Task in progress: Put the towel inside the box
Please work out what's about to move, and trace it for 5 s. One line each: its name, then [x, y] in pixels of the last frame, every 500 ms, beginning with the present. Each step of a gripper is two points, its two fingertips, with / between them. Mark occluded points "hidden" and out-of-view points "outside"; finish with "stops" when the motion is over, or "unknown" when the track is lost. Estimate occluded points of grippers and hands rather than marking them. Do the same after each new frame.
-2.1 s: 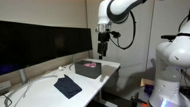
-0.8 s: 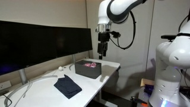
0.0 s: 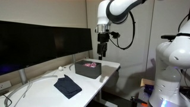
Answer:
gripper: [104, 57]/[100, 60] [101, 59]/[97, 63] [97, 60]/[93, 64] [91, 60]/[86, 63] [85, 59]/[79, 62] [79, 56]/[72, 59] [77, 57]/[70, 60] [78, 63]/[71, 67] [79, 67]/[72, 71] [78, 69]/[72, 73] [77, 73]/[70, 78]

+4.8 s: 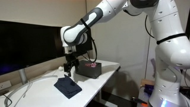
gripper: [77, 71]/[70, 76] [77, 75]/[71, 80] [77, 77]/[71, 82] [72, 71]/[65, 75] [70, 67]/[62, 71] [71, 67]/[63, 70] [71, 67]/[63, 70] [71, 67]/[63, 70] [71, 67]/[63, 70] [69, 68]/[61, 72] [67, 72]/[58, 77]

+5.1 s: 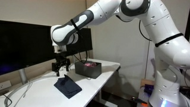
gripper: [68, 71]/[59, 76] [71, 70]/[63, 74] [74, 73]/[66, 78] [75, 77]/[67, 82] [76, 80]/[68, 85] [75, 81]/[67, 87] [75, 83]/[67, 88] [74, 83]/[67, 88] [72, 84]/[68, 87] [71, 85]/[70, 85] [70, 84]/[69, 85]

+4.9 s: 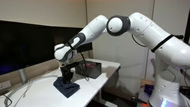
dark navy towel: [66, 86] [65, 86] [64, 86] [63, 85] [62, 83] [61, 81] [60, 79] [59, 77] [57, 73] [56, 70] [56, 68]
gripper: [70, 84]/[70, 85] [69, 83]/[68, 84] [68, 82]/[68, 83] [68, 81]/[67, 82] [66, 79]/[65, 79] [65, 76]/[64, 76] [63, 74]/[62, 74] [62, 72]/[61, 72] [61, 68]/[60, 69] [59, 64]/[58, 65] [60, 64]/[59, 64]

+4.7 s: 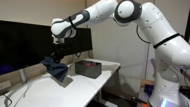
dark navy towel: [56, 68] [57, 68] [57, 68] [57, 68] [57, 69] [57, 70] [61, 69] [68, 66] [75, 63] [80, 60] [83, 59]
gripper: [59, 64]/[58, 64] [60, 64]/[59, 64] [61, 64]/[60, 64] [61, 64]/[60, 64] [61, 64]/[60, 64] [61, 65]/[60, 65] [64, 63]/[63, 64] [72, 62]/[71, 62] [78, 58]/[77, 59] [83, 56]/[82, 56] [85, 55]/[84, 55]

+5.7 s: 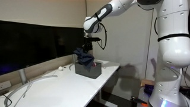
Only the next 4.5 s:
dark navy towel: [85, 59] [85, 58] [86, 58] [87, 59] [88, 61] [88, 62] [92, 64] [98, 63] [100, 63] [100, 63]
dark grey fabric box: [88, 69] [88, 69] [88, 69] [88, 69] [88, 69] [88, 69] [90, 69] [96, 68] [99, 68] [99, 68]
gripper: [87, 54]/[86, 54] [88, 54]/[87, 54] [89, 54]/[88, 54] [89, 56]/[88, 56] [90, 59]/[89, 59] [91, 61]/[90, 62] [95, 64]/[94, 64] [105, 65]/[103, 65] stops

